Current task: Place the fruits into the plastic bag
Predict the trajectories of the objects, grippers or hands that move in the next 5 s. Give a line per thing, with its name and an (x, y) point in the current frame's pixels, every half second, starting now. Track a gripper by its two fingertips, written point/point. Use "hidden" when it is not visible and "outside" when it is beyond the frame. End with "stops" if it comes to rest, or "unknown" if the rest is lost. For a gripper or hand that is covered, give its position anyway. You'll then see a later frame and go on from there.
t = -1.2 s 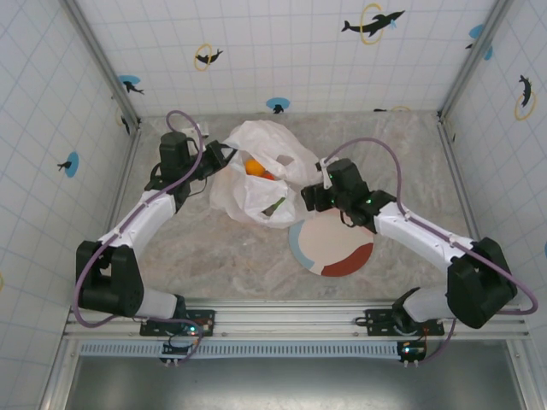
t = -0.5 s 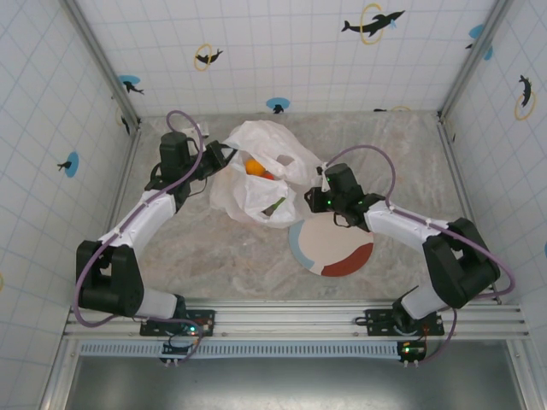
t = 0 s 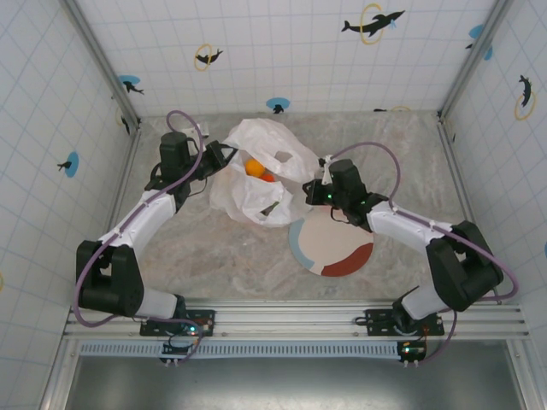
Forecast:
white plastic bag: (264, 173) (265, 169) (266, 156) (267, 161) (263, 160) (259, 160) (266, 167) (271, 169) (275, 172) stops
orange fruit: (255, 167) (257, 169) (269, 171) (273, 174) (265, 181) (256, 187) (261, 175) (259, 172) stops
red strawberry: hidden (269, 160) (279, 155) (286, 158) (280, 159) (275, 159) (272, 164) stops
green fruit: (277, 199) (278, 187) hidden hidden hidden hidden hidden hidden (279, 199) stops
robot's left gripper: (237, 148)/(237, 148) (237, 148)/(237, 148) (238, 148)/(238, 148) (234, 150)/(234, 150) (233, 151)/(233, 151) (220, 140)/(220, 140) (221, 148)/(223, 147) (213, 141)/(222, 135) (191, 136)/(210, 131) (166, 171)/(190, 157) (152, 207)/(178, 191)
robot's right gripper: (304, 186)/(304, 186) (299, 174)/(299, 174) (293, 146)/(293, 146) (287, 142)/(288, 142) (293, 146)/(293, 146) (291, 142)/(291, 142) (292, 152)/(295, 152) (303, 143)/(317, 142) (331, 140)/(357, 138) (362, 150)/(396, 150) (377, 188)/(410, 193)

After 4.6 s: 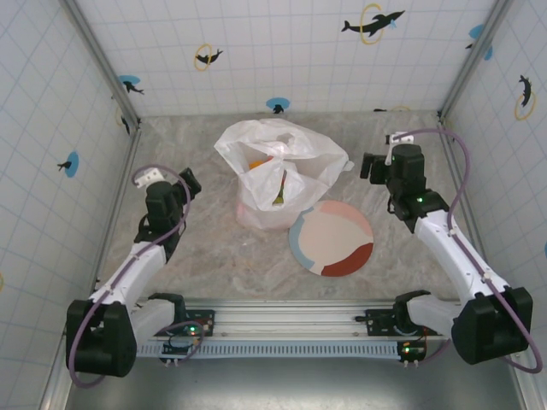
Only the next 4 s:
robot's left gripper: (164, 185)/(188, 169) (152, 212)/(178, 197) (157, 212)/(186, 203) (161, 206)/(190, 198) (159, 220)/(188, 213) stops
robot's right gripper: (366, 155)/(400, 156) (378, 197)/(409, 202) (379, 210)/(409, 216) stops

